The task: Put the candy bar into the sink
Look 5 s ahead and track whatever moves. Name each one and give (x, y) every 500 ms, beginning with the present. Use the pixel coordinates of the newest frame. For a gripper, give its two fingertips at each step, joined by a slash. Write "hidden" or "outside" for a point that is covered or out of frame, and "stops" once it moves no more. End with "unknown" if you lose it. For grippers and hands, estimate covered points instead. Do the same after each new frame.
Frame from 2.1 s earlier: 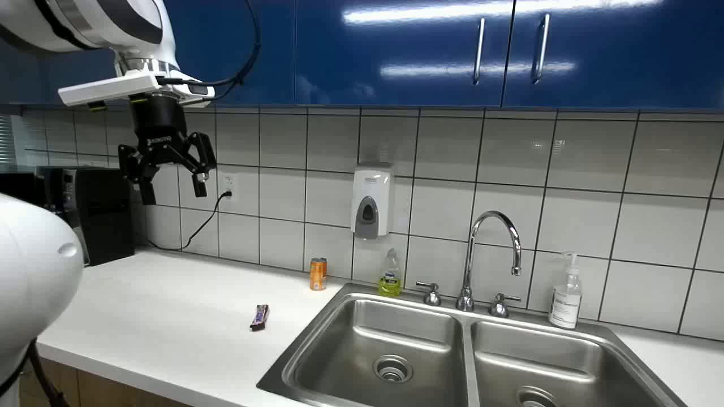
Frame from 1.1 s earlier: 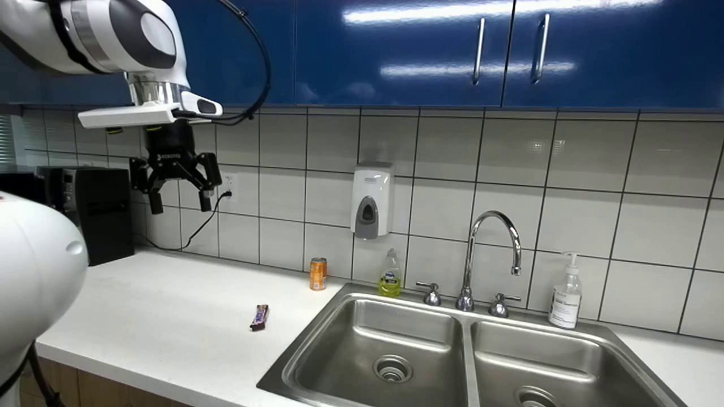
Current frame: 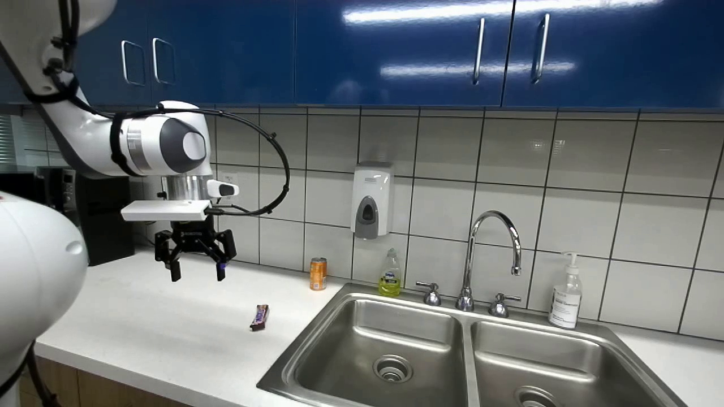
gripper: (221, 278)/(178, 280) (232, 288)/(192, 290) (252, 297)/(216, 298) (265, 303)/(232, 304) (264, 305)/(231, 305) (262, 308)/(228, 309) (265, 311)/(230, 312) (266, 313)/(233, 314) (271, 313)/(238, 315) (275, 312)/(243, 314) (277, 313)/(244, 315)

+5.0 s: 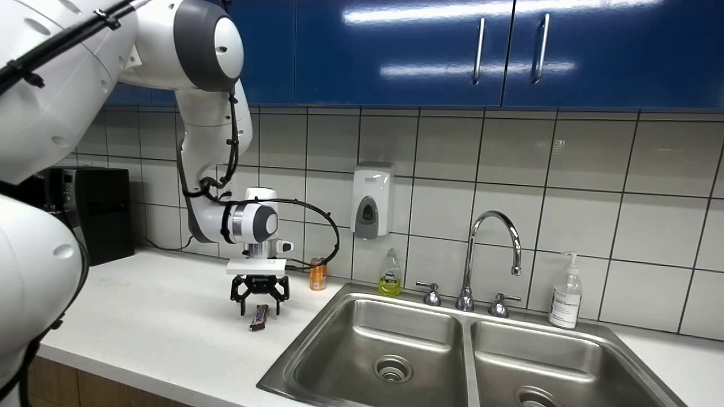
purple and brown candy bar: (260, 318) (260, 318) (259, 318) (257, 309) (256, 297) (269, 293) (303, 298) (330, 319) (342, 333) (350, 356) (357, 370)
gripper: (277, 313)/(244, 315) (269, 319)/(253, 320) (266, 319)/(257, 320) (265, 314)/(256, 315) (263, 300)/(253, 300) (277, 295)/(268, 295) (313, 301)/(304, 299) (340, 322)/(331, 320) (351, 337)/(342, 334) (360, 359)/(351, 356) (367, 376)/(358, 373)

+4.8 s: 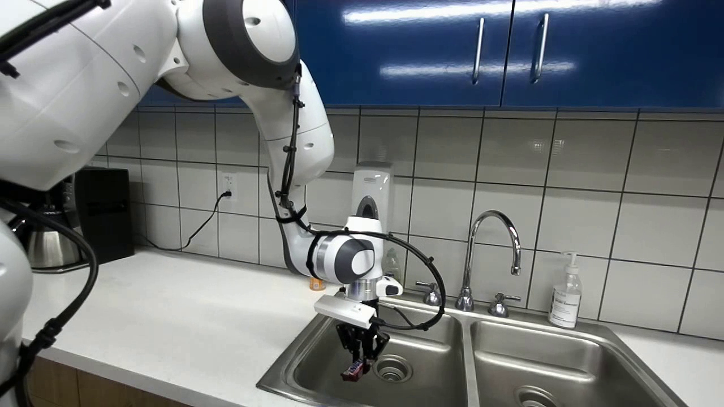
purple and brown candy bar: (356, 369) (358, 371) (359, 374) (363, 384) (368, 398) (372, 400) stops
gripper: (366, 372)/(357, 369) (368, 375)/(359, 372) (368, 376)/(359, 373) (373, 390)/(364, 386) (375, 403)/(366, 399) (377, 405)/(368, 402) (383, 405)/(365, 398) (392, 398)/(361, 386) (391, 380)/(361, 370) (385, 365)/(352, 356) (365, 369)/(329, 361)

